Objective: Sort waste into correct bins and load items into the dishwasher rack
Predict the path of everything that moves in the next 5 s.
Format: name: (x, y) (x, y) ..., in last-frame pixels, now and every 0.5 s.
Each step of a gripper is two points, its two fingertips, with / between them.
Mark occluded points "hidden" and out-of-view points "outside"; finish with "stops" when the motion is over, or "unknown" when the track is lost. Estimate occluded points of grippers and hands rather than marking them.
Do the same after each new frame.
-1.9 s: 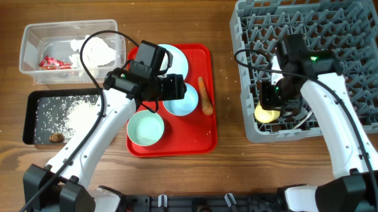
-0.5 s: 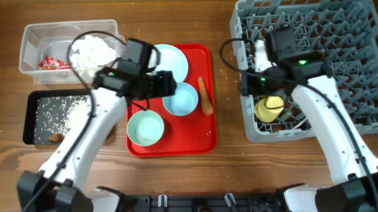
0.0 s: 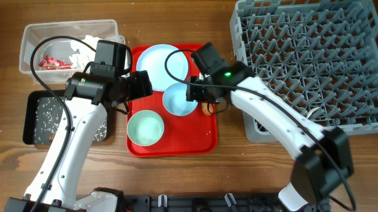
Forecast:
light blue bowl: (180, 99) (180, 99) (180, 91) (233, 52) (285, 21) (277, 42) (266, 57) hidden hidden (258, 64) (258, 64)
robot's left gripper: (127, 92)/(150, 85) (122, 92)/(149, 84) (117, 91)/(147, 82) (117, 91)/(147, 82) (117, 91)/(147, 82) (117, 91)/(147, 82) (117, 91)/(147, 82) (117, 91)/(147, 82) (117, 86)/(147, 78) (78, 93)/(99, 71) (69, 95)/(91, 74)
robot's right gripper: (188, 93)/(202, 95) (190, 105)/(199, 107) (192, 102)/(193, 102) (266, 52)/(266, 52) (291, 19)/(291, 19) (282, 31)/(283, 31) (256, 46)/(269, 28) (251, 35)/(275, 21) (187, 82)/(208, 62) (167, 77)/(191, 68) (156, 108)/(174, 106)

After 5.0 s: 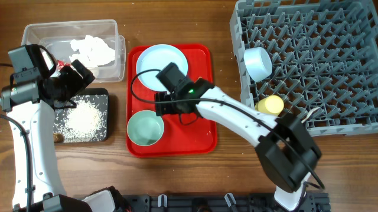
light green bowl: (145, 128) (155, 116) (203, 82) (277, 33) (288, 26) (292, 18) stops
robot's right gripper: (156, 108)/(174, 106) (165, 116)/(165, 116) (252, 33)/(253, 33) (302, 6)/(303, 6) (288, 18)/(291, 14) (281, 1)/outside (326, 1)/(337, 9) (274, 3)/outside (247, 4)/outside outside/(340, 7) (298, 18)/(310, 25)

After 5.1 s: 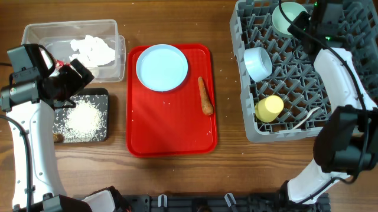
light green bowl: (289, 19) (289, 19) (289, 19) hidden (289, 14) (278, 18) (269, 31) (265, 36) stops
light blue plate: (162, 68) (162, 68) (162, 68) (162, 68) (162, 68) (162, 68) (162, 68) (160, 70) (158, 75) (229, 29) hidden
robot's right gripper: (298, 20)/(307, 27) (293, 28)/(301, 35) (300, 28)/(300, 28) outside/(335, 0) (304, 10)/(305, 10) (278, 20)/(286, 17) (243, 19)/(264, 11) (177, 65)/(190, 66) (182, 78)/(183, 78) (218, 39)/(218, 39) (341, 15)/(341, 15)

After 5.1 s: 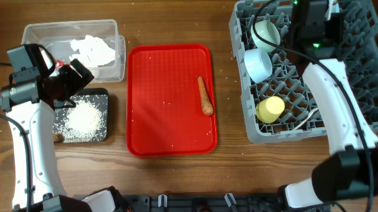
light blue plate: hidden (312, 29) (310, 41) (309, 47) stops
carrot: (205, 97) (205, 97) (205, 97) (205, 97) (205, 97) (205, 97) (204, 98) (181, 92) (92, 92) (77, 113) hidden
robot's left gripper: (67, 94)/(90, 73) (67, 94)/(90, 73) (67, 94)/(90, 73) (62, 87)/(85, 66) (114, 73)/(135, 60) (187, 87)/(209, 87) (202, 97)/(209, 98) (182, 97)/(187, 97) (87, 85)/(90, 82) (71, 114)/(75, 109) (68, 123)/(80, 107)
robot's right gripper: (339, 19)/(339, 19) (344, 27)/(344, 27) (316, 29)/(350, 24) (223, 58)/(255, 54) (318, 56)/(353, 75) (316, 67)/(351, 86) (316, 68)/(351, 86) (316, 68)/(351, 86) (311, 67)/(345, 84) (303, 64)/(335, 81) (292, 57)/(324, 69)

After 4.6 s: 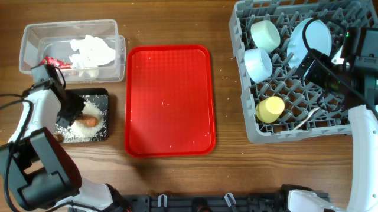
robot's left gripper: (73, 119)/(79, 111) (62, 116)/(75, 98) (116, 84)/(145, 71) (122, 84)/(151, 73) (122, 84)/(151, 73) (122, 84)/(151, 73) (121, 89)/(150, 79) (96, 93)/(129, 92) (100, 107)/(130, 107) (107, 116)/(135, 115) (107, 116)/(135, 115)
robot's right gripper: (303, 64)/(335, 81) (289, 54)/(321, 64) (256, 69)/(286, 75) (254, 80)/(284, 81) (263, 100)/(299, 87) (251, 118)/(282, 105) stops

